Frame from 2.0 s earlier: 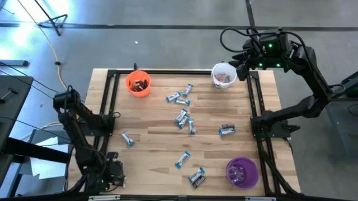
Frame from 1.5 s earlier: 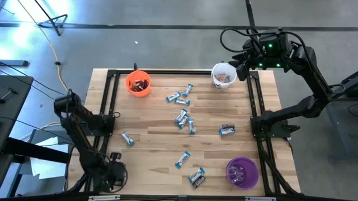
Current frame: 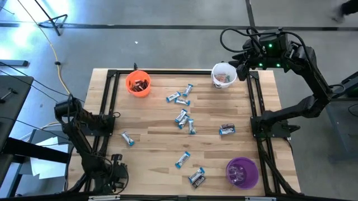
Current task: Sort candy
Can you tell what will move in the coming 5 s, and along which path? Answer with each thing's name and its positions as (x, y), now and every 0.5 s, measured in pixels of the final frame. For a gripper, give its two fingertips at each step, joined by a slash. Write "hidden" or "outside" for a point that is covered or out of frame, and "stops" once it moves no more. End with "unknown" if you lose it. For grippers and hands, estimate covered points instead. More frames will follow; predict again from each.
brown candy bar: hidden hidden (137, 149) (144, 110) (144, 87) hidden hidden hidden hidden (140, 84) (140, 84)
robot's left gripper: (122, 174)/(122, 175) (121, 170)/(121, 170) (134, 154)/(134, 155) (145, 112)/(145, 112) (143, 88)/(144, 89) (138, 74)/(139, 75) (141, 77)/(142, 78) (139, 77)/(142, 79) (144, 95)/(146, 97) (149, 120)/(151, 122) (144, 148)/(145, 152)

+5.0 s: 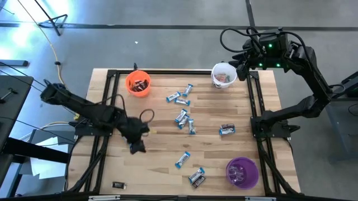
brown candy bar: (119, 185) (119, 185) (119, 185) (119, 185) (119, 185) hidden hidden hidden hidden hidden (136, 123)
robot's left gripper: (144, 148)/(145, 152) (126, 164)/(126, 168) (120, 174)/(120, 179) (117, 185)/(117, 190) (118, 185)/(118, 190) (121, 182)/(121, 187) (123, 180)/(123, 183) (123, 179)/(123, 180) (121, 174)/(121, 175) (126, 152)/(126, 153) (139, 116)/(140, 117)

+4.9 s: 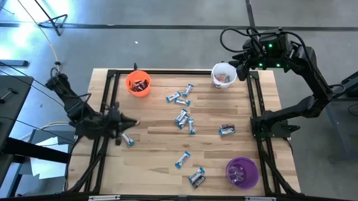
brown candy bar: (136, 123) hidden hidden hidden hidden (140, 85) hidden hidden hidden (141, 85) (141, 85)
robot's left gripper: (137, 124)/(137, 125) (147, 88)/(147, 89) (159, 74)/(160, 75) (148, 72)/(149, 73) (136, 76)/(137, 76) (135, 75)/(138, 77) (140, 79)/(143, 81) (158, 97)/(160, 99) (168, 115)/(169, 118) (171, 138)/(171, 141) (182, 152)/(182, 156)

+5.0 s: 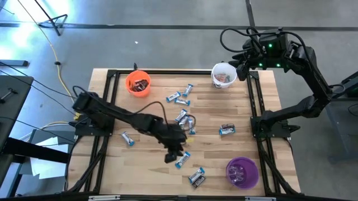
robot's left gripper: (182, 152)/(182, 156) (194, 160)/(195, 165) (197, 170)/(197, 175) (197, 178)/(197, 183) (198, 185)/(198, 189) (201, 188)/(202, 192) (198, 183)/(199, 188) (199, 184)/(200, 189) (196, 179)/(199, 184) (197, 183)/(200, 188) (198, 180)/(200, 186)

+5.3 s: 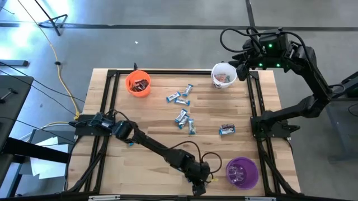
robot's left gripper: (200, 183)/(202, 189) (202, 184)/(205, 192) (201, 183)/(204, 192) (199, 179)/(202, 187) (199, 178)/(200, 187) (197, 176)/(197, 185) (196, 180)/(197, 189) (199, 185)/(198, 194) (200, 182)/(199, 191) (200, 182)/(199, 187) (202, 180)/(202, 180)

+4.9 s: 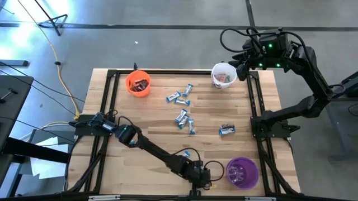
robot's left gripper: (201, 182)/(201, 182) (200, 172)/(200, 173) (199, 163)/(199, 163) (185, 140)/(185, 140) (161, 114)/(161, 114) (144, 96)/(144, 97) (141, 79)/(141, 79) (142, 76)/(144, 77) (141, 77)/(144, 79) (147, 86)/(150, 88) (151, 110)/(153, 114)

